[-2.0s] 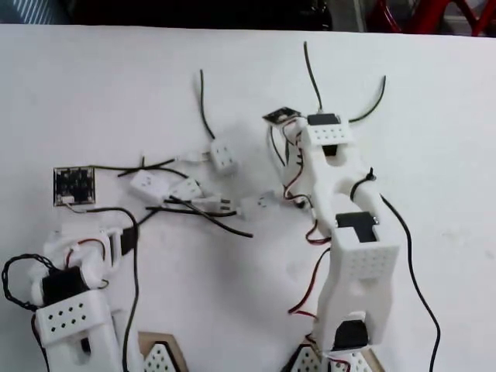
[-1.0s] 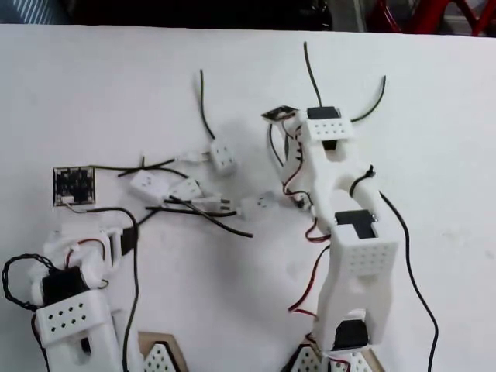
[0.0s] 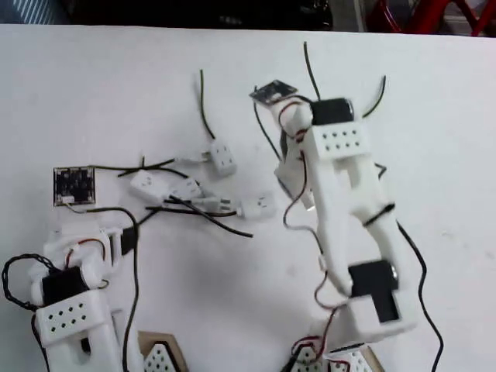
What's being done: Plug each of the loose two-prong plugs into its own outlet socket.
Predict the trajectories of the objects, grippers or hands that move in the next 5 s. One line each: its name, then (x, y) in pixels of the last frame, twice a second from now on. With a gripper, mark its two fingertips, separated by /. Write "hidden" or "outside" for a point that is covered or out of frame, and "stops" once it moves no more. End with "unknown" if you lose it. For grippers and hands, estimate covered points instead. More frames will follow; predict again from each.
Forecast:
white two-prong plug with cord: (288, 171) (266, 190) (245, 208) (245, 217) (282, 203) (339, 178) (357, 170) stops
left gripper: (136, 230)/(135, 226) (164, 208)/(162, 203) (191, 185)/(190, 180) (245, 210)/(246, 203) (244, 212)/(243, 205) (249, 225)/(244, 217) (266, 241)/(260, 228) (257, 230)/(254, 214) (254, 223)/(251, 204) (252, 217)/(248, 195) (256, 223)/(249, 196)
right gripper: (282, 177)/(295, 170) (260, 192)/(273, 187) (237, 208)/(250, 203) (231, 219)/(243, 212) (269, 194)/(281, 191) (329, 158)/(340, 161) (349, 153)/(360, 157) stops

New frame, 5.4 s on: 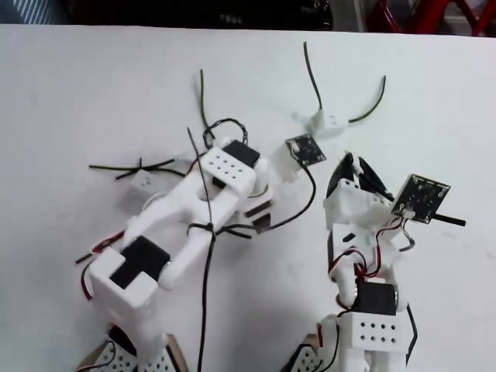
white outlet socket with cord: hidden hidden hidden hidden (242, 188) (241, 188) hidden hidden hidden (257, 192) (258, 191)
left gripper: (260, 228)/(250, 197) (254, 222)/(245, 193) (249, 216)/(241, 188) (248, 208)/(238, 183) (251, 199)/(237, 177) (245, 191)/(233, 173) (245, 203)/(237, 183) (250, 207)/(241, 186) (255, 208)/(244, 186) (260, 209)/(247, 185) (255, 197)/(243, 176)

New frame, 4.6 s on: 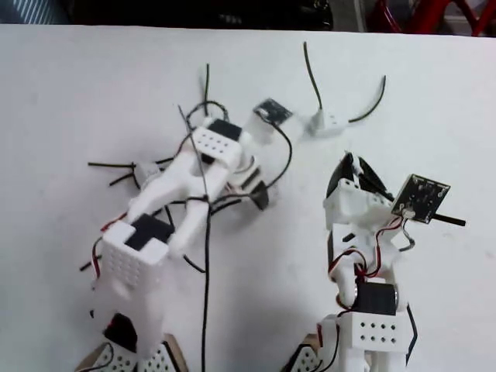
white two-prong plug with cord: (357, 170) (357, 170) (329, 179) (302, 178) hidden hidden hidden hidden hidden hidden hidden
white outlet socket with cord: (257, 192) (259, 191) (259, 191) (259, 191) (259, 191) (259, 191) (259, 191) (259, 191) (259, 191) (261, 190) (301, 175)
left gripper: (261, 209)/(248, 185) (253, 194)/(242, 174) (220, 176)/(212, 157) (159, 197)/(156, 184) (144, 216)/(142, 208) (139, 219)/(137, 212) stops
right gripper: (349, 153)/(360, 157) (348, 153)/(359, 156) (318, 161)/(328, 162) (291, 166)/(302, 164) (280, 162)/(291, 160) (264, 177)/(276, 172) (265, 182)/(276, 178) (265, 184)/(277, 179) (266, 186)/(277, 181) (269, 187)/(281, 183) (310, 172)/(322, 170)

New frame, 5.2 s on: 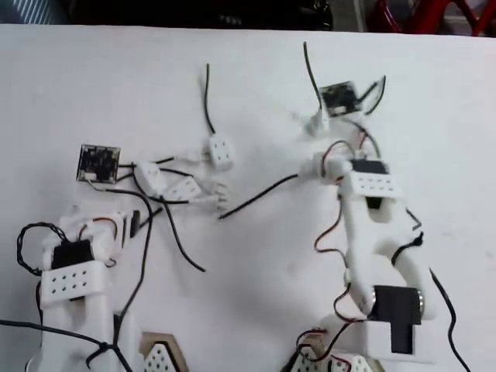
white outlet socket with cord: (318, 168) (366, 136) (342, 147) stops
white outlet socket with cord: (150, 179) (150, 179) (150, 179) (150, 179) (150, 179) (150, 180) (149, 184) (148, 187) (149, 186) (159, 182) (198, 164)
left gripper: (139, 219)/(137, 212) (140, 221)/(138, 214) (140, 221)/(138, 214) (129, 218)/(127, 211) (125, 217)/(122, 210) stops
right gripper: (326, 166)/(339, 164) (374, 135)/(387, 137) (351, 141)/(365, 143) (280, 156)/(300, 152) (209, 200)/(223, 186) (189, 216)/(200, 199) (187, 216)/(196, 200) (186, 217)/(193, 204) (191, 216)/(198, 205) (205, 214)/(212, 202) (243, 206)/(253, 196)

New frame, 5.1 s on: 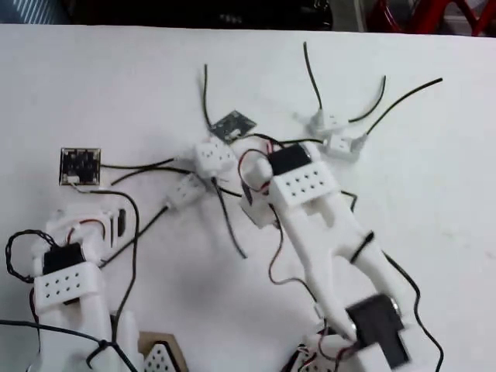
white outlet socket with cord: (185, 192) (185, 192) (185, 192) (185, 192) hidden hidden hidden (185, 192) (185, 192) (183, 195) (179, 221)
white two-prong plug with cord: hidden (270, 176) (240, 193) (224, 210) (226, 219) (227, 219) (237, 214) (257, 203) (265, 198) stops
left gripper: (125, 217)/(122, 210) (125, 217)/(122, 210) (165, 191)/(162, 185) (203, 180)/(200, 175) (228, 192)/(225, 187) (233, 204)/(231, 198) (227, 206)/(224, 198) (204, 201)/(195, 187) (198, 206)/(181, 186) (186, 214)/(175, 190) (186, 239)/(174, 214)
right gripper: (251, 205)/(261, 195) (262, 182)/(276, 176) (232, 198)/(247, 190) (215, 212)/(230, 204) (216, 220)/(230, 213) (217, 222)/(230, 215) (226, 213)/(238, 207) (241, 191)/(253, 187) (247, 182)/(259, 178) stops

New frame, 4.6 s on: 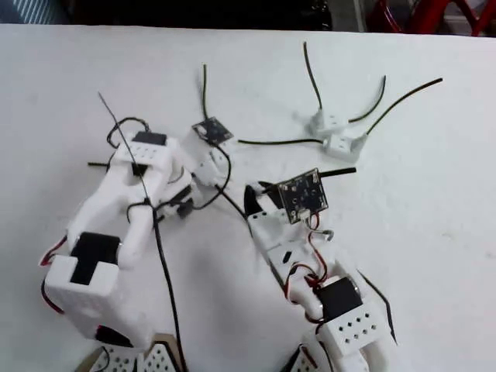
white outlet socket with cord: (183, 195) (178, 228) (180, 227) (180, 227) (180, 227) (180, 227) (180, 227) (180, 227) (181, 227) (195, 213) (249, 165)
white two-prong plug with cord: (265, 201) (265, 201) (264, 202) (227, 209) (192, 216) (187, 213) (190, 210) (191, 213) (191, 215) hidden hidden
left gripper: (184, 215)/(174, 191) (187, 245)/(174, 219) (171, 234)/(164, 215) (158, 235)/(153, 225) (151, 236)/(149, 229) stops
right gripper: (247, 185)/(259, 181) (247, 185)/(259, 181) (246, 187)/(258, 183) (208, 199)/(222, 192) (178, 214)/(190, 205) (176, 209)/(188, 202) (179, 205)/(191, 198) (180, 210)/(192, 202) (184, 215)/(195, 207) (198, 203)/(210, 195) (255, 155)/(267, 150)

